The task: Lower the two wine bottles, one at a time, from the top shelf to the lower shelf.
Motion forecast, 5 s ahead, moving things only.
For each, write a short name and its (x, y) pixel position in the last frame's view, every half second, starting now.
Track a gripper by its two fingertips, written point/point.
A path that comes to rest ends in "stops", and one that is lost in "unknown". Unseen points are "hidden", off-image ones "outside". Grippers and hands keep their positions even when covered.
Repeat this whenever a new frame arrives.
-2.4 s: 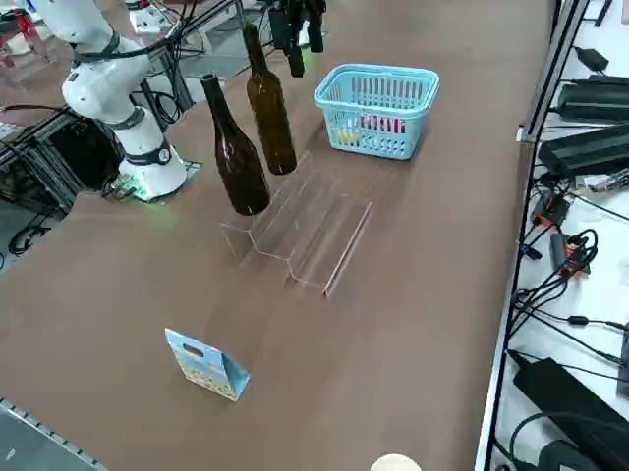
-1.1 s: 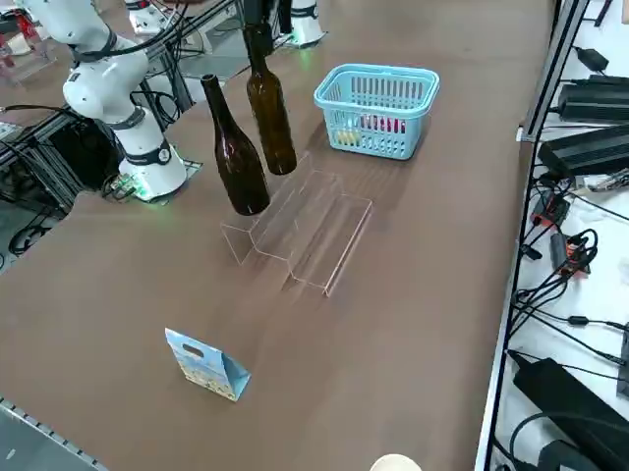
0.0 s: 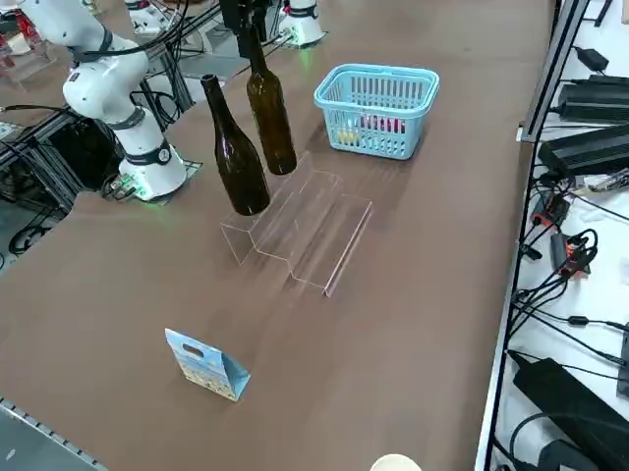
slim brown wine bottle: (269, 108) (269, 108) (274, 108) (285, 109) (295, 110) (325, 134) (348, 153) (347, 157) (346, 162) stops
gripper: (247, 56)/(261, 43) (249, 55)/(261, 44) (250, 55)/(258, 47) (251, 54)/(259, 46) (278, 53)/(283, 45) (323, 78)/(325, 70) (346, 106)/(348, 97) (347, 114)/(348, 104) (346, 121)/(347, 111) (343, 123)/(344, 113) (341, 121)/(343, 106)

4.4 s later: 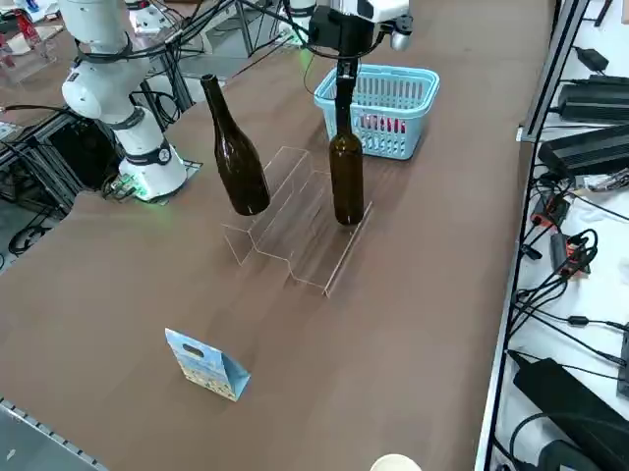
gripper: (343, 123)/(344, 113) (341, 122)/(343, 110) (337, 114)/(341, 91) (308, 96)/(317, 72) (245, 77)/(263, 55) (201, 91)/(223, 69) (201, 100)/(221, 79) (201, 107)/(221, 86) (203, 111)/(221, 92) (206, 111)/(220, 95) (209, 109)/(218, 99)

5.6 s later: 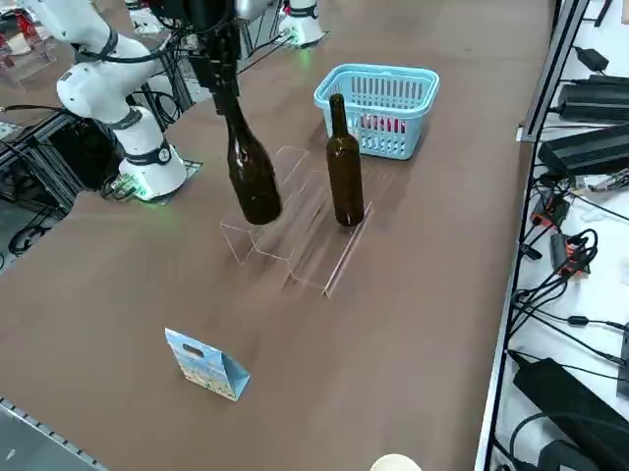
wide dark wine bottle: (250, 163) (287, 182) (302, 194) (310, 203) (318, 213) (320, 217) stops
gripper: (226, 113)/(234, 102) (269, 131)/(274, 119) (301, 152)/(304, 139) (314, 167)/(316, 154) (314, 177)/(316, 164) (312, 182)/(314, 169) (310, 185)/(313, 170) (309, 178)/(314, 148) (307, 135)/(311, 107) (311, 87)/(320, 60) (325, 59)/(336, 33)

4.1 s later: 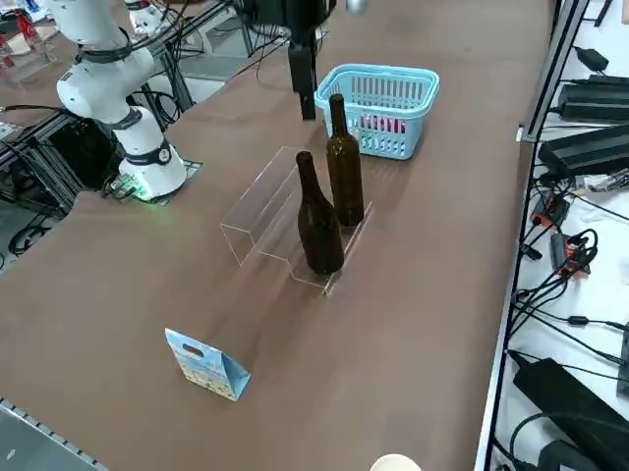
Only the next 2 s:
gripper: (309, 121)/(312, 93) (315, 80)/(325, 53) (324, 57)/(336, 32) (317, 68)/(329, 45) (317, 71)/(329, 49)

